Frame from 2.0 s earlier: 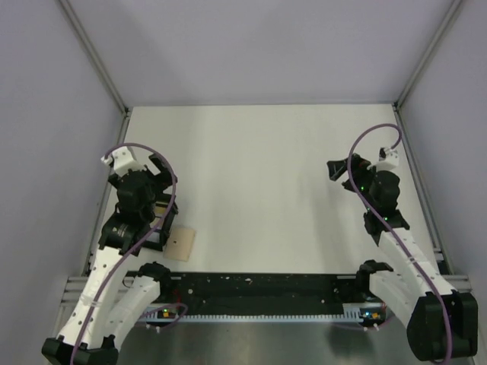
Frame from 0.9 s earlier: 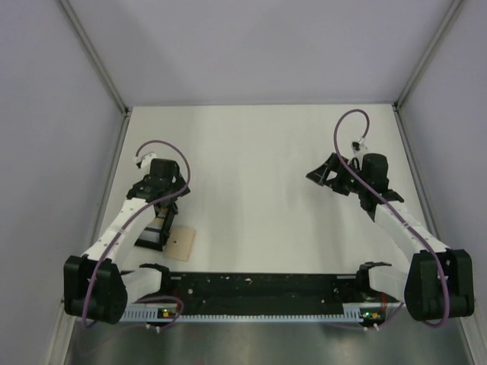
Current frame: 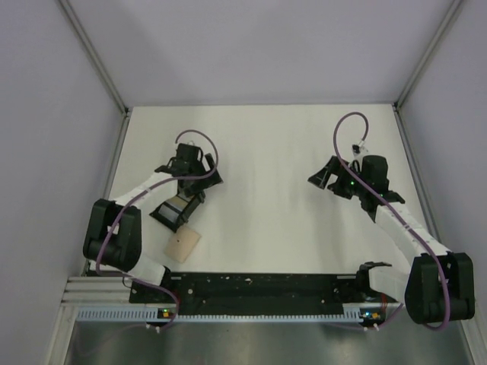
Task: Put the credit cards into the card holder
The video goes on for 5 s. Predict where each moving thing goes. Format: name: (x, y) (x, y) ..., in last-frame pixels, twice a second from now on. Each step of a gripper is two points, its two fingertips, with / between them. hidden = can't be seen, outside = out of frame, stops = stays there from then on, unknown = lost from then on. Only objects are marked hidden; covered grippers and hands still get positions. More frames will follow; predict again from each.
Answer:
black tray with credit cards: (178, 207) (229, 193) (268, 189) (268, 188) (268, 186) (268, 188) (277, 178) (290, 166) stops
beige card holder wallet: (183, 244) (183, 244) (183, 244) (183, 244) (183, 244) (183, 244) hidden hidden hidden hidden (234, 217)
robot's left gripper: (201, 191)/(221, 181) (254, 184)/(274, 175) (292, 179)/(312, 169) (252, 161)/(277, 153) (171, 244)/(190, 224) (164, 256)/(181, 235) (174, 254)/(192, 236) (188, 243)/(210, 232) (233, 220)/(254, 218) (216, 191)/(241, 188) (214, 212)/(235, 208)
robot's right gripper: (310, 179)/(328, 186) (324, 177)/(345, 187) (337, 179)/(361, 191) (325, 177)/(345, 184) (258, 209)/(274, 204) (233, 212)/(250, 207) (241, 207)/(262, 203) (267, 201)/(289, 200) (277, 198)/(300, 199) (268, 210)/(288, 212) (244, 224)/(260, 229)

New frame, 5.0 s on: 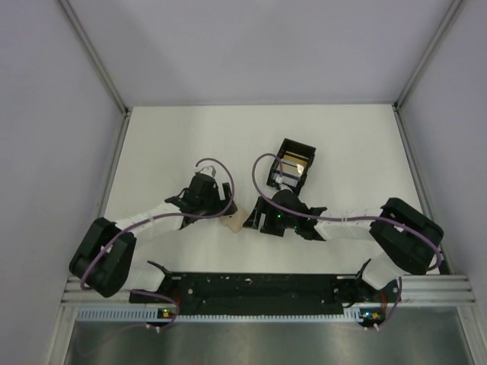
beige card holder wallet: (234, 217) (238, 216) (235, 217) (241, 217) (246, 218) (246, 219) (247, 220) (247, 219) (248, 219) stops
robot's left gripper: (215, 212)/(235, 208) (226, 228)/(234, 226) (206, 206)/(227, 201) (222, 215)/(233, 213) (233, 233)/(240, 232) (222, 221)/(237, 218) (222, 219)/(235, 218) (227, 224)/(238, 223) (235, 220)/(235, 220) (236, 220)/(236, 220) (241, 216)/(241, 216)
robot's right gripper: (244, 225)/(260, 229) (241, 210)/(252, 215) (241, 214)/(254, 219) (243, 218)/(254, 223) (247, 203)/(258, 206) (253, 202)/(261, 202) (247, 216)/(252, 217) (245, 223)/(251, 224) (243, 223)/(248, 224) (245, 224)/(245, 224) (246, 229)/(246, 229)

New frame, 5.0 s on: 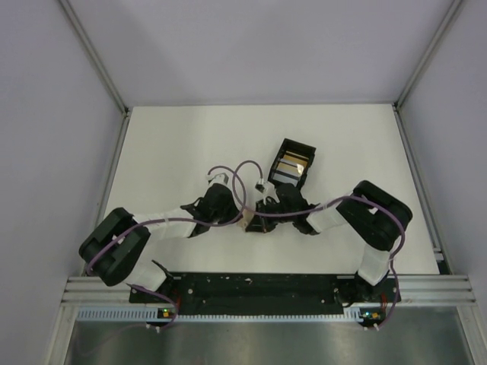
black tray with credit cards: (291, 164) (291, 164) (291, 164) (291, 164) (291, 165) (292, 167) (292, 169) (293, 171) (293, 173) (294, 175) (294, 177)
robot's left gripper: (241, 216)/(241, 216) (234, 223)/(238, 223) (232, 203)/(250, 202) (236, 215)/(251, 214) (233, 228)/(246, 225) (226, 222)/(243, 218) (226, 212)/(243, 209) (226, 213)/(243, 210) (227, 214)/(244, 212) (231, 208)/(248, 206) (231, 208)/(248, 206)
robot's right gripper: (245, 229)/(245, 229) (257, 238)/(263, 234) (261, 230)/(274, 234) (251, 218)/(263, 228) (244, 198)/(257, 205) (259, 175)/(275, 178) (302, 144)/(321, 150) (310, 160)/(330, 165) (322, 179)/(343, 185) (304, 162)/(320, 165) (276, 181)/(290, 181)

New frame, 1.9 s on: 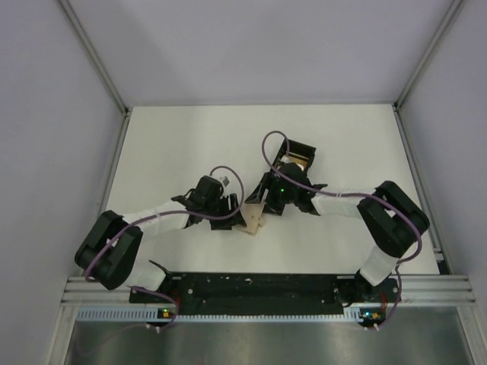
black tray with credit cards: (291, 164) (292, 166) (292, 168) (293, 170) (293, 172) (294, 174) (294, 176) (295, 178) (295, 180) (296, 182) (296, 184)
robot's left gripper: (232, 227)/(246, 225) (228, 225)/(243, 222) (227, 211)/(244, 208) (226, 212)/(243, 210) (227, 214)/(244, 212) (230, 210)/(247, 208) stops
robot's right gripper: (246, 201)/(259, 209) (252, 184)/(267, 187) (299, 144)/(318, 150) (309, 157)/(328, 162) (321, 179)/(341, 185) (312, 162)/(328, 166) (276, 180)/(291, 180) (282, 194)/(296, 192) (293, 191)/(310, 187) (296, 193)/(315, 187) (300, 192)/(312, 187)

